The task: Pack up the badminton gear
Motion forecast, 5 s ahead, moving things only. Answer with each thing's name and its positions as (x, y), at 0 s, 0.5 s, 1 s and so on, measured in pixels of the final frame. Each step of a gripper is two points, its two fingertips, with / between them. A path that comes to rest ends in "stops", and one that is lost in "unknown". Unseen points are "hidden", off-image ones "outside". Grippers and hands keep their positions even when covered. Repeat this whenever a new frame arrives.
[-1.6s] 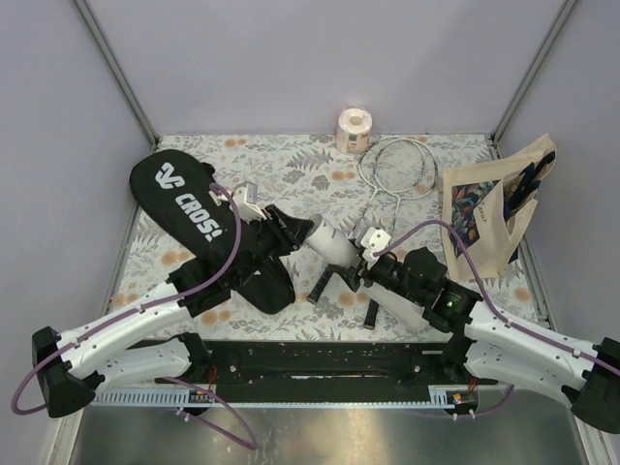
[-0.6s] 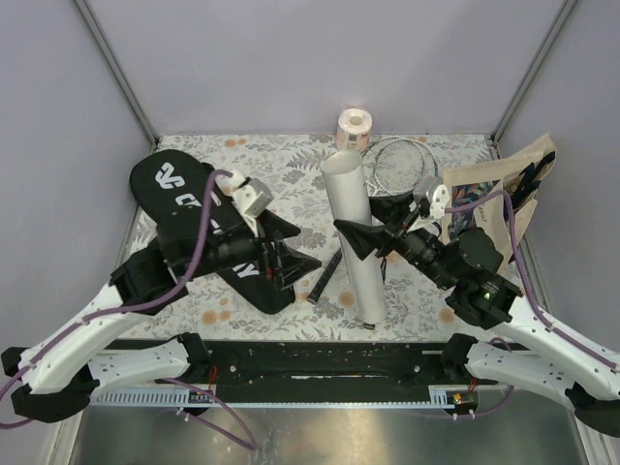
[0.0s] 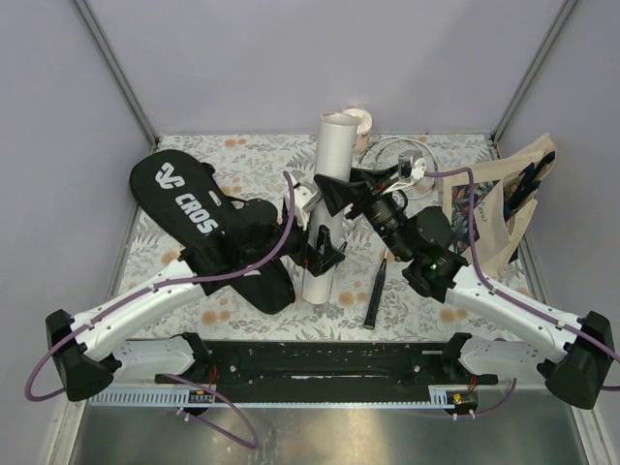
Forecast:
white shuttlecock tube: (326, 210) (301, 184) (277, 164) (276, 172) (284, 172) stops
black racket bag: (208, 228) (208, 228) (208, 228) (208, 228) (208, 228) (208, 230) (206, 238) (219, 246) (237, 257) stops
robot's left gripper: (321, 234)/(344, 254) (311, 222)/(329, 230) (275, 187)/(293, 182) (265, 190)/(289, 178) (234, 203)/(259, 189) (238, 232)/(253, 225) (241, 238)/(241, 238) (252, 248)/(252, 248) (265, 256)/(265, 256) stops
robot's right gripper: (317, 174)/(337, 166) (330, 170)/(356, 168) (341, 199)/(370, 199) (358, 214)/(389, 217) (368, 237)/(397, 240) (359, 248)/(386, 249) (350, 254)/(376, 254) (333, 259)/(354, 261) (302, 240)/(320, 244) (274, 262)/(283, 263) (271, 266)/(276, 267)

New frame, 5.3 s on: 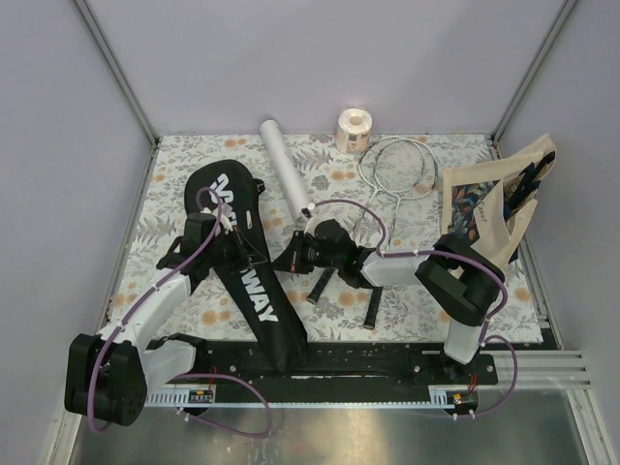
robot's left gripper: (266, 259)/(266, 259) (261, 258)/(261, 258) (259, 257)/(259, 257) (260, 257)/(260, 257) (259, 256)/(259, 256) (263, 248)/(263, 248) (245, 257)/(258, 251) (242, 253)/(257, 248) (257, 253)/(273, 252) (263, 255)/(263, 255) (239, 248)/(256, 244)
robot's right gripper: (271, 266)/(271, 266) (276, 269)/(276, 269) (273, 272)/(282, 272) (268, 279)/(281, 279) (267, 276)/(285, 278) (264, 277)/(268, 277) (271, 275)/(271, 275) (281, 274)/(284, 273) (309, 275)/(314, 274) (313, 275)/(318, 274) (290, 278)/(300, 276)

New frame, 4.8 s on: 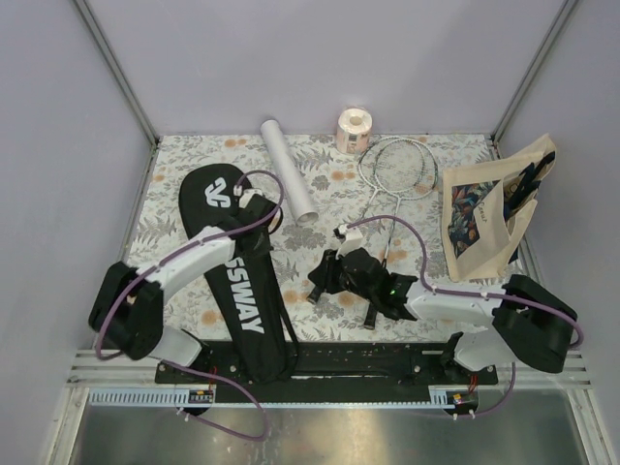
robot's left gripper: (259, 248)/(259, 248) (214, 255)/(240, 243) (209, 262)/(234, 247) (215, 261)/(239, 247) (223, 248)/(248, 237) (231, 253)/(255, 245) (241, 252)/(243, 252) (239, 250)/(239, 250) (247, 248)/(247, 248) (249, 248)/(251, 247) (246, 255)/(252, 253)
robot's right gripper: (309, 275)/(315, 274) (268, 276)/(277, 275) (266, 277)/(266, 277) (265, 273)/(272, 272) (264, 273)/(264, 273) (258, 271)/(258, 271) (256, 271)/(256, 271) (254, 275)/(262, 274) (248, 280)/(257, 279) stops

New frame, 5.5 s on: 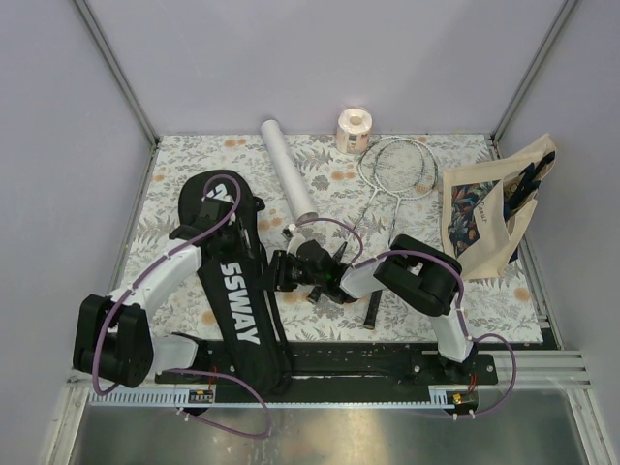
black racket bag: (234, 275) (235, 275) (236, 275) (237, 275) (241, 276) (245, 276) (246, 275) (246, 275) (249, 272) (247, 269) (243, 261)
robot's left gripper: (243, 258)/(251, 255) (250, 259)/(259, 256) (254, 259)/(254, 259) (253, 254)/(253, 254) (253, 258)/(253, 258) (258, 255)/(258, 255) (258, 256)/(258, 256) (258, 255)/(258, 255) (260, 253)/(260, 253) (258, 252)/(258, 252) (249, 245)/(249, 245)
robot's right gripper: (254, 285)/(259, 285) (253, 284)/(257, 284) (252, 284)/(258, 283) (263, 278)/(271, 279) (263, 269)/(272, 270) (257, 261)/(263, 262) (260, 264)/(266, 266) (263, 267)/(269, 268) (257, 268)/(263, 269) (258, 270)/(258, 270) (278, 266)/(278, 266)

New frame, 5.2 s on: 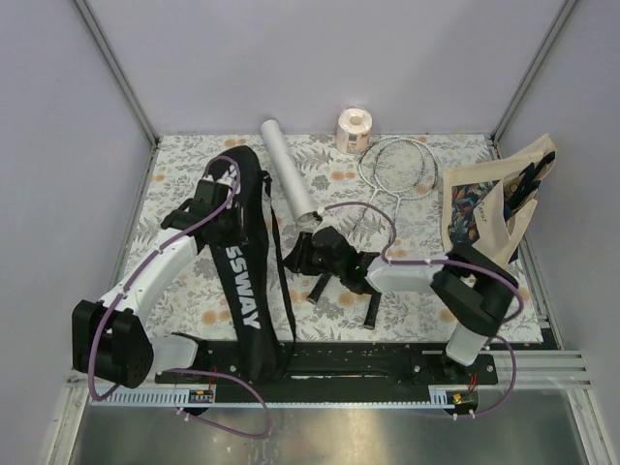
black racket bag: (241, 258) (238, 257) (240, 259) (239, 257) (241, 254) (242, 252) (243, 250) (243, 248) (246, 249) (250, 259) (255, 268)
white badminton racket with black grip: (392, 221) (392, 221) (392, 221) (395, 220) (388, 215) (365, 235) (343, 254) (324, 271) (319, 274) (286, 267) (268, 252)
robot's left gripper: (246, 241)/(246, 241) (241, 241)/(241, 241) (244, 242)/(244, 242) (243, 241)/(243, 241) (243, 233)/(243, 233) (247, 228)/(247, 228) (247, 228)/(247, 228) (245, 229)/(245, 229) (252, 228)/(252, 228) (262, 241)/(262, 241) (267, 246)/(267, 246)
robot's right gripper: (284, 262)/(293, 262) (347, 227)/(361, 232) (383, 242)/(397, 247) (387, 238)/(387, 238) (379, 237)/(379, 237) (327, 290)/(327, 290) (337, 295)/(337, 295) (345, 301)/(345, 301) (337, 302)/(337, 302) (297, 288)/(297, 288) (271, 260)/(271, 260)

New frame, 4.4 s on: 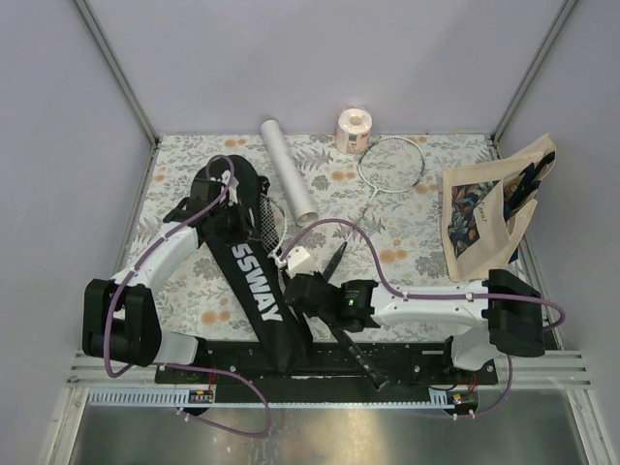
black racket bag: (249, 258) (257, 268) (249, 265) (245, 265) (244, 265) (239, 264) (234, 261) (229, 258) (224, 254) (229, 250) (239, 243)
white badminton racket with black grip: (289, 269) (268, 251) (265, 254) (265, 252) (263, 251) (258, 248) (252, 245) (247, 241) (242, 238) (240, 237) hidden
robot's left gripper: (261, 238)/(261, 238) (267, 247)/(267, 247) (263, 247)/(263, 247) (262, 248)/(262, 248) (262, 247)/(262, 247) (259, 248)/(259, 248) (248, 247)/(255, 241) (244, 280)/(258, 274) (240, 290)/(251, 287) (251, 281)/(251, 281) (265, 274)/(265, 274)
robot's right gripper: (305, 292)/(305, 292) (273, 262)/(273, 262) (264, 266)/(278, 260) (276, 296)/(290, 288) (287, 297)/(293, 293) (276, 288)/(280, 287) (263, 277)/(268, 277) (259, 273)/(264, 273) stops

